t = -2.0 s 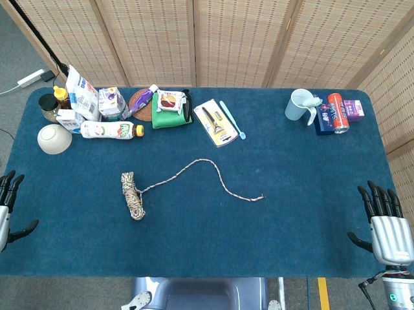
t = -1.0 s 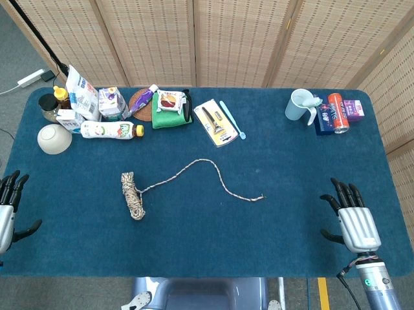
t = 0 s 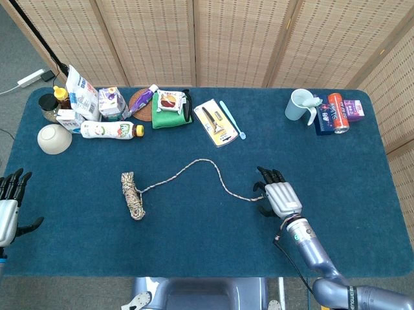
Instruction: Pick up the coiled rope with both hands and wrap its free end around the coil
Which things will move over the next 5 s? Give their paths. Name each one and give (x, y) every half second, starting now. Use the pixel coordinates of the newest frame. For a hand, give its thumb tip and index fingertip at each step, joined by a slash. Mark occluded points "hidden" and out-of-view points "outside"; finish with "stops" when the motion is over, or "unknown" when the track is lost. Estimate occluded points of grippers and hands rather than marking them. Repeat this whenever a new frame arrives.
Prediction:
left robot hand: (43, 218)/(32, 172) (43, 218)/(32, 172) (42, 217)/(30, 172) (42, 217)/(30, 172) (42, 217)/(30, 172) (42, 217)/(31, 172) (43, 218)/(31, 172) (44, 218)/(34, 173) (52, 214)/(45, 170) (74, 208)/(87, 171) (99, 204)/(112, 168)
right robot hand: (258, 207)/(254, 191) (245, 206)/(241, 191) (241, 204)/(237, 192) (239, 203)/(237, 193) (241, 202)/(239, 194) (242, 201)/(241, 195) (243, 201)/(242, 196) (245, 200)/(244, 196) (247, 196)/(246, 191) (255, 190)/(254, 185) (261, 187)/(261, 183)

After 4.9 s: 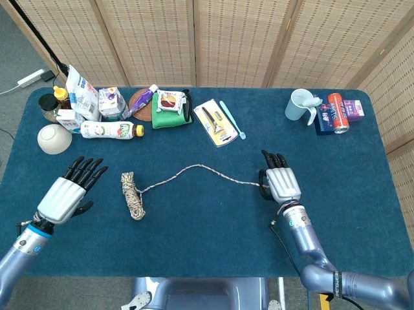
coiled speckled rope: (137, 194) (137, 194) (137, 194) (135, 192) (125, 185) (127, 183) (128, 183) (125, 181) stops
left robot hand: (92, 202)/(107, 167) (123, 210)/(131, 169) (140, 211)/(150, 170) (140, 210)/(149, 169) (115, 202)/(120, 161) (115, 199)/(117, 157) (133, 209)/(136, 167) (118, 200)/(117, 159) (110, 197)/(108, 157) (114, 201)/(111, 162) (116, 198)/(109, 161)
right robot hand: (260, 187)/(260, 183) (265, 187)/(264, 183) (267, 186)/(267, 182) (269, 185)/(269, 181) (267, 186)/(267, 181) (267, 186)/(267, 181) (269, 185)/(269, 181) (265, 187)/(265, 183) (260, 189)/(260, 184) stops

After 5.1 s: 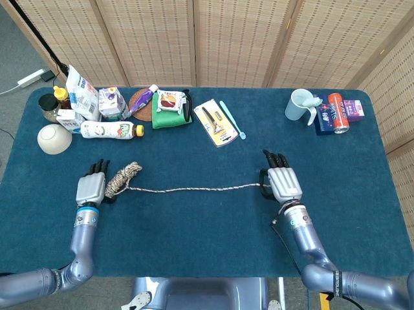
coiled speckled rope: (127, 179) (126, 176) (128, 175) (134, 171) (145, 171) (156, 176) (164, 181) (178, 196) (184, 203) (188, 182) (188, 154)
left robot hand: (116, 197)/(109, 161) (112, 192)/(112, 172) (111, 187)/(113, 171) (114, 181)/(119, 164) (122, 176)/(129, 160) (133, 177)/(143, 163) (142, 181)/(151, 168) (156, 194)/(168, 182) (162, 202)/(176, 191) (165, 185)/(179, 170) (166, 157)/(178, 143)
right robot hand: (261, 187)/(261, 183) (261, 187)/(261, 183) (262, 188)/(262, 183) (257, 188)/(257, 183) (248, 179)/(248, 173) (239, 153)/(240, 148) (239, 129)/(241, 124) (242, 116)/(244, 111) (258, 116)/(260, 112) (257, 139)/(257, 134) (250, 166)/(251, 160)

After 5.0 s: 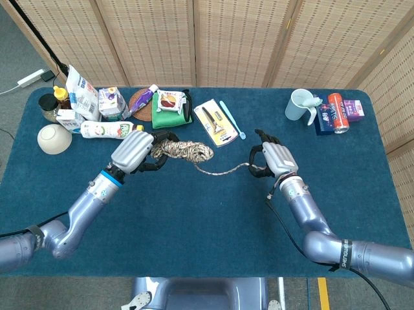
coiled speckled rope: (188, 152) (193, 138) (202, 143) (206, 156) (209, 160) (213, 168) (216, 179) (217, 182) (216, 185) (217, 175) (216, 162)
left robot hand: (166, 156)/(178, 141) (175, 143)/(184, 127) (182, 146)/(192, 132) (188, 157)/(199, 144) (191, 161)/(201, 148) (197, 167)/(206, 156) (202, 177)/(211, 167) (197, 180)/(209, 170) (194, 184)/(208, 174) (197, 177)/(210, 165) (196, 164)/(208, 152)
right robot hand: (250, 167)/(250, 162) (243, 187)/(243, 181) (231, 189)/(232, 184) (219, 182)/(219, 177) (206, 179)/(207, 174) (205, 152)/(207, 147) (208, 130)/(209, 126) (229, 126)/(231, 121) (244, 130)/(246, 126) (256, 147)/(257, 143) (260, 169)/(261, 165)

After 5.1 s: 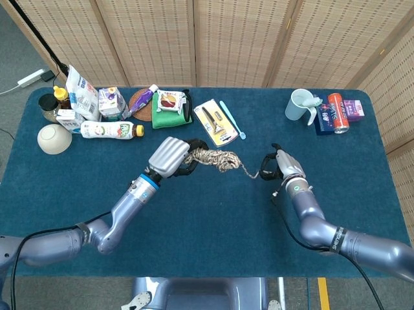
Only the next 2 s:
coiled speckled rope: (216, 159) (217, 153) (216, 150) (214, 153) (210, 158)
left robot hand: (196, 161)/(208, 149) (196, 156)/(206, 143) (196, 154)/(205, 141) (193, 156)/(203, 143) (187, 161)/(197, 147)
right robot hand: (261, 174)/(261, 169) (260, 196)/(260, 191) (261, 205)/(262, 200) (260, 208)/(262, 192) (257, 214)/(259, 170)

